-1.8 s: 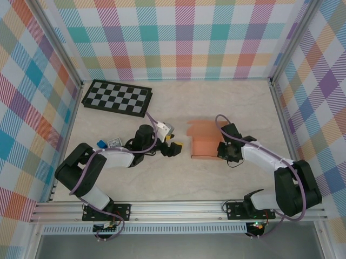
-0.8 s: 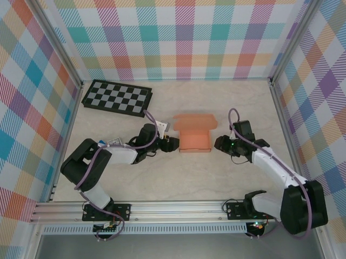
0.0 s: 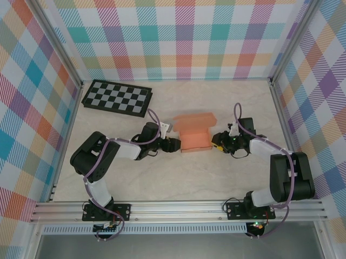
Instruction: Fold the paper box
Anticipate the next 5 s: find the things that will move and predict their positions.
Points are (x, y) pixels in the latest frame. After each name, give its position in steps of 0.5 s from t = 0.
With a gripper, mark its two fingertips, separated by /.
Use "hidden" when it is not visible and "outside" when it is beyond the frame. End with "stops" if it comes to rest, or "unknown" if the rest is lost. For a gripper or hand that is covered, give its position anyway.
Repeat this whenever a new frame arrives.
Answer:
robot's left gripper: (171, 140)/(180, 143) (169, 138)/(178, 140) (174, 138)/(181, 140) (174, 138)/(180, 141) (175, 139)/(181, 142) (175, 137)/(181, 141) (173, 136)/(179, 140) (168, 135)/(176, 141) (155, 121)/(166, 128) (155, 128)/(165, 133) (156, 126)/(166, 129)
robot's right gripper: (211, 141)/(215, 145) (210, 140)/(213, 143) (210, 139)/(213, 141) (210, 140)/(212, 141) (208, 140)/(210, 141) (208, 139)/(208, 140) (206, 139)/(206, 139) (207, 135)/(208, 136) (213, 129)/(219, 129) (210, 125)/(217, 120) (211, 115)/(220, 113)

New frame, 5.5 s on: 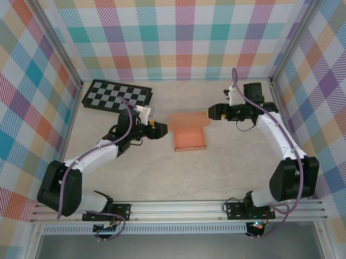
orange paper box: (190, 132) (190, 131) (191, 131) (192, 127) (193, 123) (193, 126) (193, 126) (193, 126) (195, 128) (194, 131) (193, 132)
robot's left gripper: (158, 124)/(168, 127) (167, 116)/(176, 120) (168, 118)/(176, 123) (169, 121)/(176, 126) (168, 121)/(175, 125) (167, 112)/(173, 117) (176, 112)/(182, 118) (179, 110)/(185, 115) (183, 113)/(186, 116) (188, 120)/(191, 123) (184, 116)/(189, 120)
robot's right gripper: (207, 114)/(218, 114) (203, 119)/(212, 118) (205, 117)/(211, 113) (207, 121)/(211, 118) (209, 124)/(211, 122) (208, 123)/(214, 116) (208, 131)/(217, 128) (207, 129)/(216, 128) (209, 129)/(215, 128) (210, 126)/(214, 126) (207, 125)/(214, 125)

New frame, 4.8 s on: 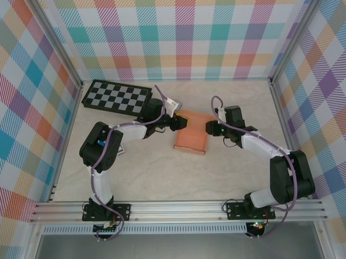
orange paper box: (192, 132) (193, 132) (194, 133) (195, 133) (196, 133) (195, 133) (190, 130) (192, 131) (190, 126) (192, 122) (193, 123)
robot's left gripper: (186, 118)/(190, 121) (178, 118)/(184, 122) (178, 121)/(181, 124) (179, 123)/(180, 124) (178, 124)/(179, 125) (177, 124)/(178, 125) (176, 120)/(177, 121) (179, 122)/(180, 122) (175, 119)/(175, 119) (173, 118)/(173, 118) (176, 116)/(176, 116)
robot's right gripper: (207, 126)/(212, 126) (208, 127)/(218, 126) (215, 131)/(222, 130) (212, 131)/(217, 130) (221, 124)/(226, 126) (213, 126)/(217, 128) (203, 129)/(207, 129) (199, 128)/(206, 127) (210, 125)/(217, 126) (224, 109)/(229, 116) (223, 112)/(223, 114)

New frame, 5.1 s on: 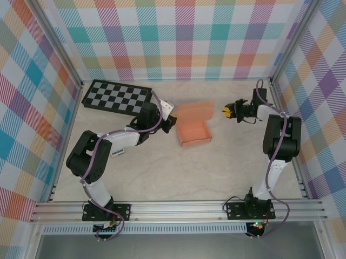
orange paper box: (194, 124) (195, 124) (192, 124) (189, 125) (186, 126) (184, 126) (184, 126) (185, 126) (185, 128) (186, 130) (190, 129)
robot's left gripper: (176, 117)/(176, 117) (178, 115)/(178, 115) (176, 114)/(176, 114) (174, 115)/(174, 115) (173, 117)/(173, 117) (173, 118)/(173, 118) (173, 118)/(173, 118) (173, 118)/(173, 118) (172, 118)/(172, 118) (171, 123)/(172, 123) (173, 123)/(173, 123)
robot's right gripper: (222, 110)/(222, 112) (211, 118)/(212, 119) (213, 118)/(213, 119) (206, 125)/(206, 125) (203, 130)/(203, 130) (204, 127)/(204, 127) (205, 128)/(205, 129) (201, 131)/(201, 131) (200, 132)/(200, 132) (201, 138)/(201, 138) (224, 126)/(226, 135)

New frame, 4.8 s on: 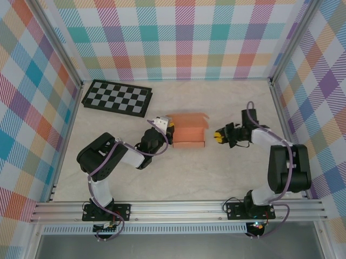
orange paper box: (189, 130) (193, 128) (194, 130) (193, 132) (190, 133) (188, 136) (185, 138) (184, 139) (184, 139) (184, 141) (185, 145)
robot's left gripper: (172, 123)/(173, 124) (175, 122)/(176, 123) (178, 122)/(179, 123) (179, 122)/(179, 122) (177, 122)/(181, 124) (176, 127)/(185, 132) (166, 121)/(182, 130) (131, 110)/(146, 103) (155, 126)/(165, 115) (163, 127)/(173, 116) (168, 128)/(178, 117)
robot's right gripper: (214, 135)/(214, 137) (225, 105)/(229, 118) (205, 108)/(212, 119) (202, 119)/(207, 130) (200, 125)/(204, 133) (203, 130)/(206, 135) (204, 130)/(206, 135) (204, 125)/(209, 135) (200, 118)/(205, 130) (196, 120)/(202, 133) (195, 121)/(201, 134)

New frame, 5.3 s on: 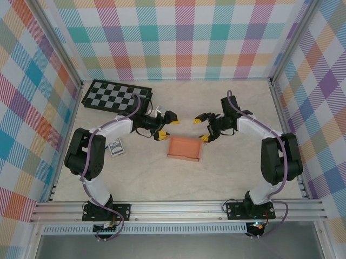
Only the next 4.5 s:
robot's left gripper: (170, 135)/(179, 123) (163, 132)/(174, 121) (166, 134)/(176, 124) (170, 137)/(180, 126) (173, 138)/(183, 127) (174, 141)/(183, 132) (176, 141)/(185, 131) (174, 145)/(185, 138) (173, 145)/(184, 141) (172, 144)/(183, 140)
robot's right gripper: (194, 124)/(199, 137) (200, 124)/(207, 137) (200, 129)/(207, 144) (197, 129)/(203, 145) (196, 132)/(201, 144) (197, 135)/(203, 146) (197, 136)/(203, 146) (198, 137)/(205, 145) (199, 139)/(207, 146) (201, 139)/(211, 145)

